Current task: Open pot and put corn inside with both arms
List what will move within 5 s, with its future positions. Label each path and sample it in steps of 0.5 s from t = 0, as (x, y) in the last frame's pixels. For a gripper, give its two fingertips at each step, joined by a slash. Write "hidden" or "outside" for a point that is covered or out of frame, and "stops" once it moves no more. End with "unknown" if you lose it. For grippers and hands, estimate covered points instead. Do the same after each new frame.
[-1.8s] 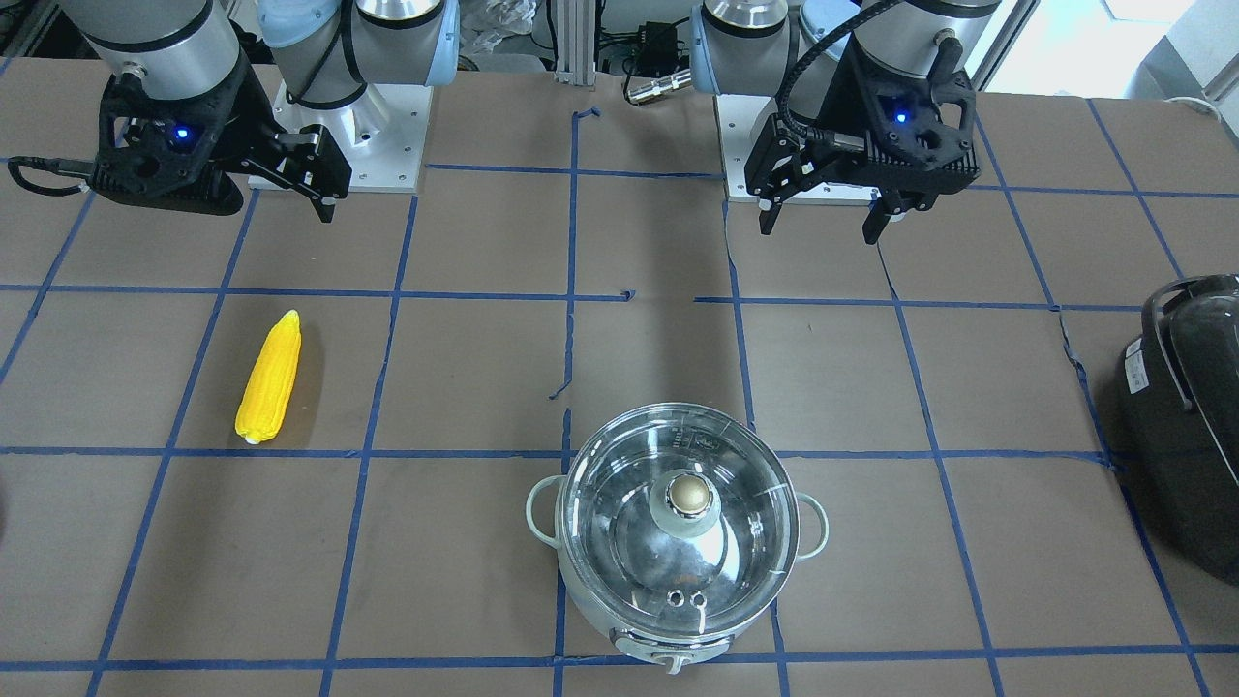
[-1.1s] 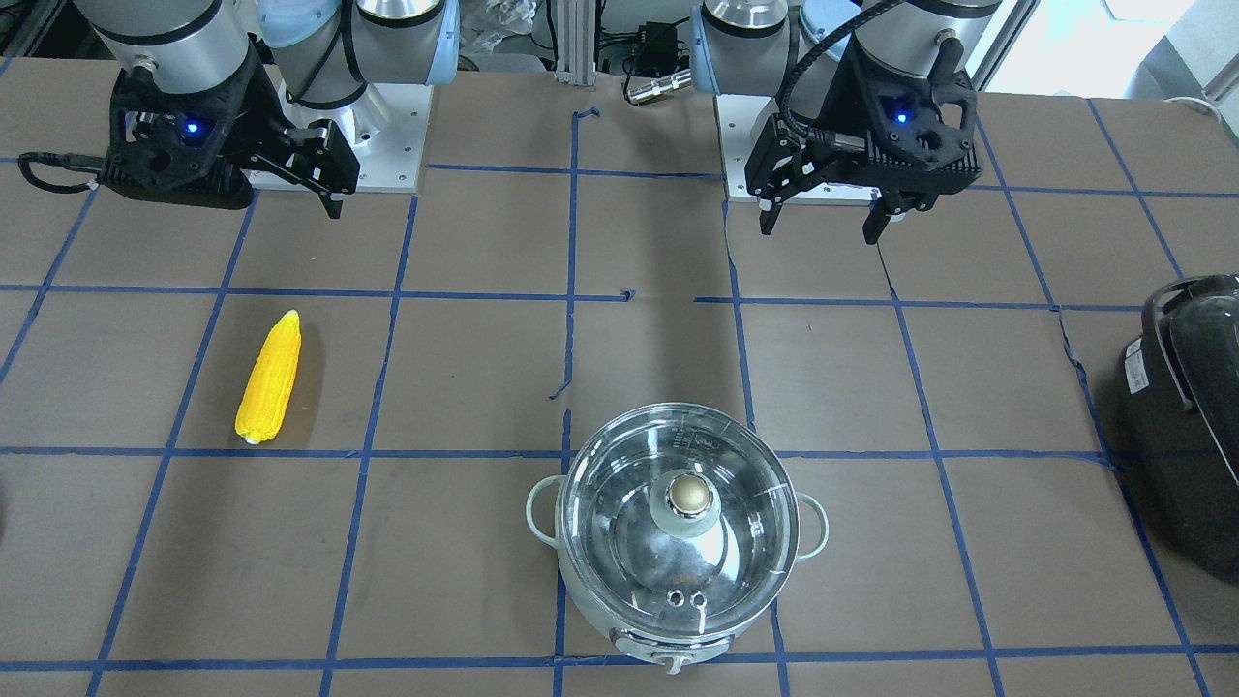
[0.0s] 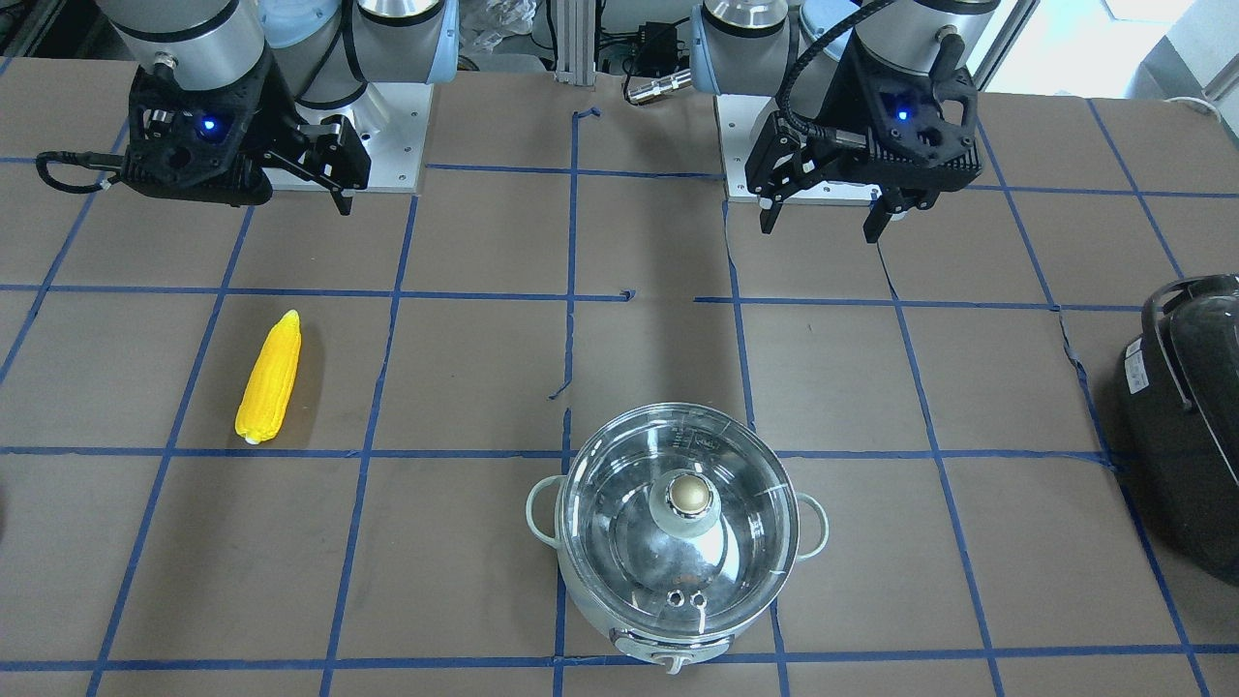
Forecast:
robot's left gripper: (863, 237)/(769, 227) (863, 237)/(769, 228) (864, 237)/(769, 227) (864, 236)/(769, 227) (864, 235)/(769, 225) (864, 236)/(769, 226) (864, 235)/(769, 225) (864, 235)/(770, 225) (868, 237)/(774, 228) (862, 272)/(769, 267) (798, 351)/(705, 350)
robot's right gripper: (346, 208)/(246, 200) (345, 209)/(245, 201) (345, 209)/(245, 201) (344, 209)/(244, 201) (342, 212)/(242, 203) (327, 245)/(225, 235) (296, 278)/(196, 266) (262, 335)/(181, 316) (295, 363)/(223, 349) (312, 378)/(244, 364) (315, 381)/(254, 368)

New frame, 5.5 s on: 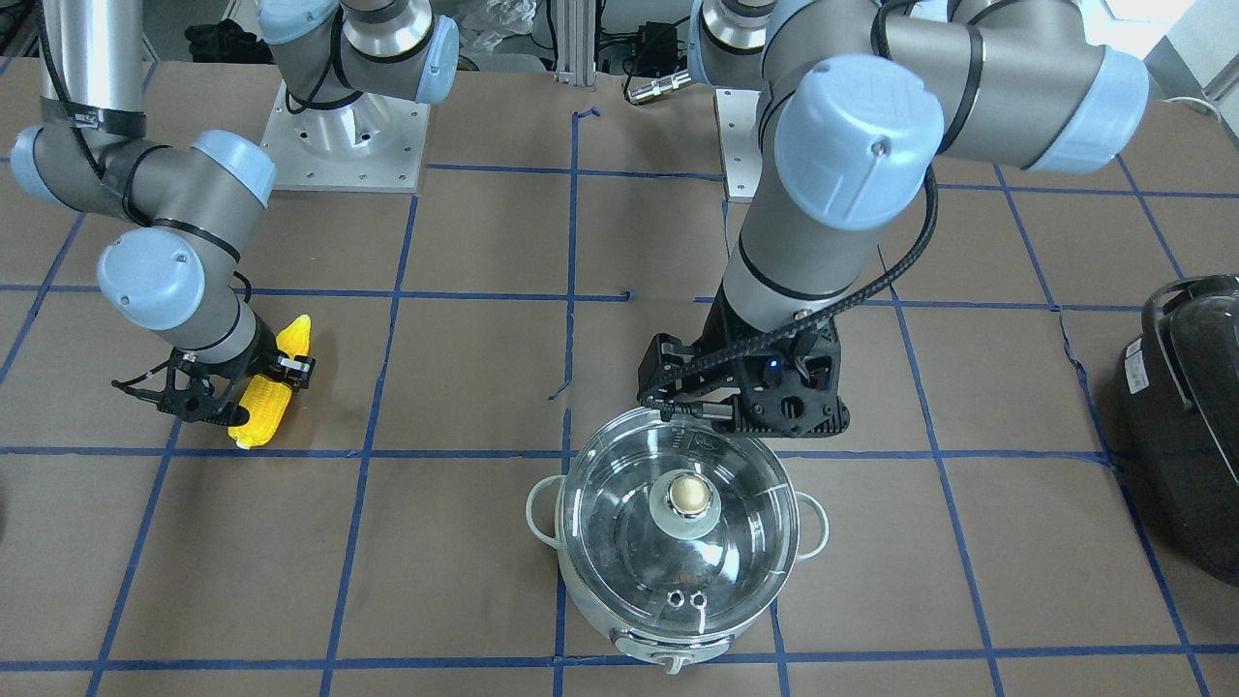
yellow corn cob: (269, 385) (260, 420) (253, 454) (278, 464) (340, 468) (427, 485) (534, 510) (633, 533) (658, 540) (677, 539) (687, 536)
glass pot lid with knob: (679, 513) (679, 513) (679, 513) (681, 515) (718, 516) (781, 503) (864, 478) (939, 455) stops
robot's left gripper: (751, 430)/(660, 429) (727, 478)/(641, 478) (708, 495)/(635, 494) (696, 492)/(649, 491) (717, 485)/(669, 485) (842, 482)/(794, 483) (964, 448)/(921, 446) (959, 441)/(922, 440) (951, 446)/(916, 445) (958, 446)/(924, 446) (991, 444)/(925, 444)
robot's right gripper: (287, 395)/(257, 389) (265, 432)/(229, 427) (285, 448)/(254, 446) (306, 458)/(273, 457) (366, 466)/(331, 468) (424, 459)/(390, 461) (548, 500)/(514, 500) (645, 518)/(612, 518) (699, 503)/(631, 505) (680, 463)/(591, 472) (538, 404)/(439, 405)

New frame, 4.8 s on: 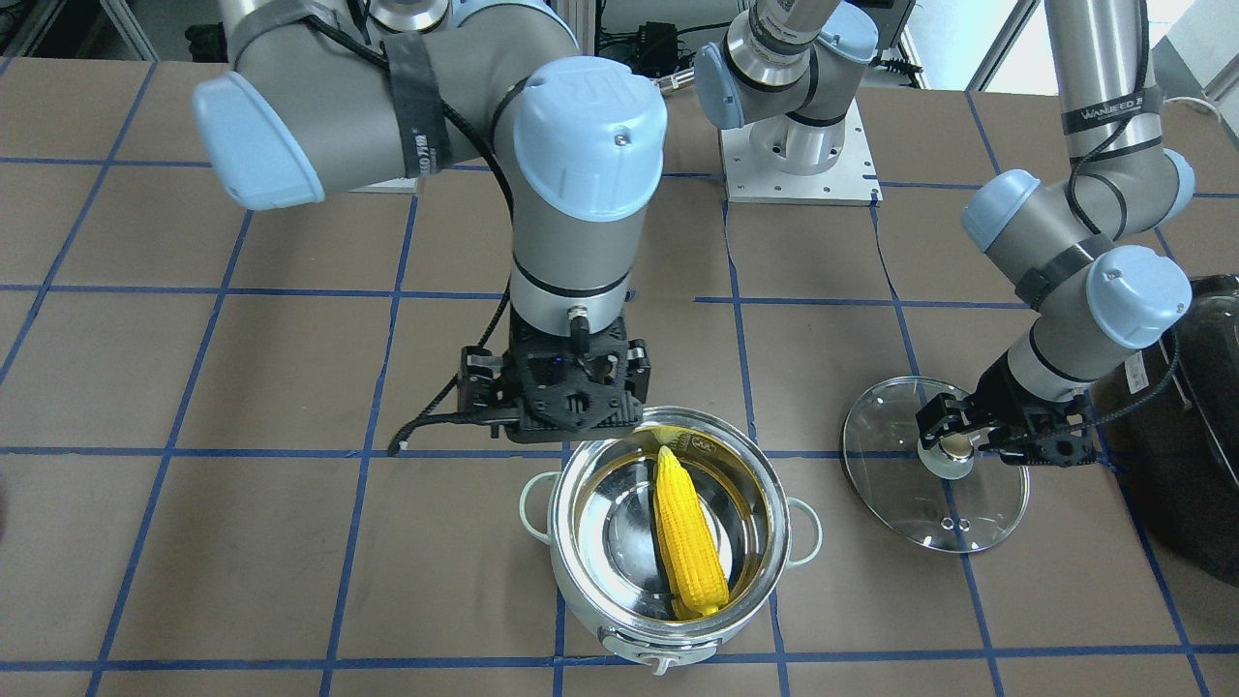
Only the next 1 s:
robot's left gripper: (978, 445)/(922, 445) (999, 429)/(922, 424) (950, 328)/(851, 325)
robot's right gripper: (598, 422)/(502, 428) (404, 346)/(300, 343) (331, 263)/(231, 254)

